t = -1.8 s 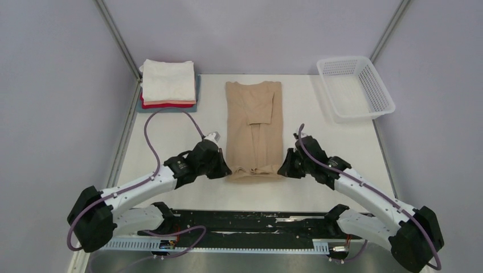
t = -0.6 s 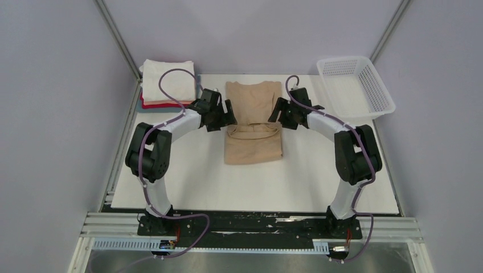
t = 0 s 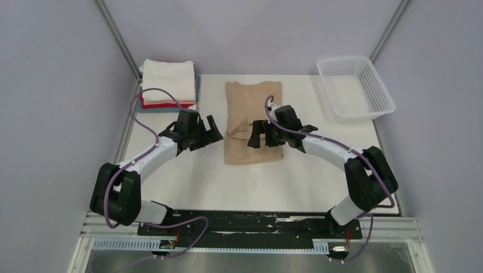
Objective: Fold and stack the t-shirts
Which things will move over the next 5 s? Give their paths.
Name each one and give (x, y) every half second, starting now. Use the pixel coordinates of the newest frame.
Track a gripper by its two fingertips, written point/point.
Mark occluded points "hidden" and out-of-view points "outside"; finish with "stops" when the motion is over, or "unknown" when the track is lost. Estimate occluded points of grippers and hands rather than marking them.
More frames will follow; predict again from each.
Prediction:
tan t-shirt: (254, 123) (254, 123) (254, 123) (254, 123) (254, 125) (252, 133) (253, 146) (255, 138) (255, 136) (258, 135) (257, 129)
robot's left gripper: (205, 145)/(222, 138) (200, 164)/(217, 156) (215, 164)/(231, 157) (221, 159)/(233, 153) (228, 158)/(229, 158) (226, 168)/(226, 168) (222, 174)/(222, 174) (223, 137)/(223, 137) (225, 124)/(225, 124) (233, 114)/(233, 114) (228, 105)/(228, 105)
robot's right gripper: (249, 144)/(267, 142) (244, 115)/(263, 114) (266, 135)/(286, 137) (272, 156)/(287, 160) (277, 160)/(281, 161) (275, 168)/(276, 169) (275, 179)/(276, 179) (280, 140)/(281, 140) (278, 128)/(279, 129) (280, 121)/(280, 121) (277, 111)/(278, 112)

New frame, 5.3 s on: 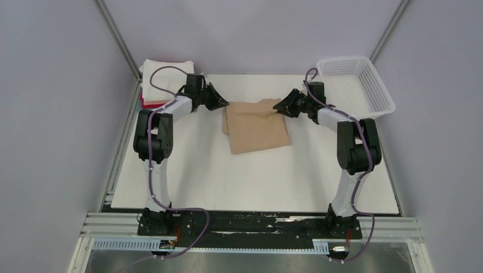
tan t-shirt: (256, 126) (256, 126) (255, 126) (254, 127) (250, 139) (250, 139) (250, 139) (250, 139) (251, 139) (254, 139) (241, 130)
robot's left gripper: (228, 103)/(228, 103) (219, 97)/(231, 87) (234, 106)/(247, 98) (229, 110)/(241, 101) (215, 112)/(231, 104) (228, 143)/(244, 139) (223, 148)/(238, 143) (211, 123)/(228, 119) (223, 134)/(240, 132) (238, 134)/(239, 134) (222, 119)/(222, 119)
robot's right gripper: (275, 106)/(278, 109) (270, 93)/(283, 101) (259, 98)/(271, 103) (261, 103)/(273, 109) (267, 109)/(282, 115) (259, 140)/(273, 146) (267, 138)/(281, 144) (271, 135)/(286, 138) (283, 134)/(302, 138) (289, 136)/(308, 141) (297, 134)/(317, 140)

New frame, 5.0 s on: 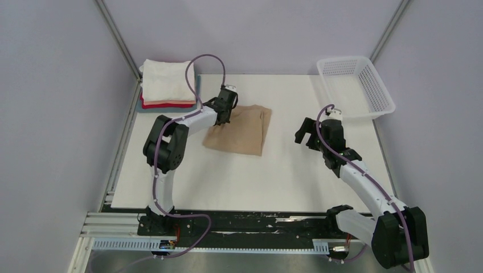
tan t-shirt: (240, 130) (211, 100) (196, 80) (192, 66) (187, 61) (178, 72) (174, 80) stops
robot's left gripper: (221, 118)/(221, 118) (197, 83)/(197, 83) (190, 60)/(190, 60) (183, 48)/(183, 48) (175, 43)/(175, 43) (162, 57)/(162, 57) (142, 64)/(161, 67) (145, 61)/(165, 61) (153, 68)/(169, 65) (154, 69)/(169, 64) (152, 55)/(171, 49)

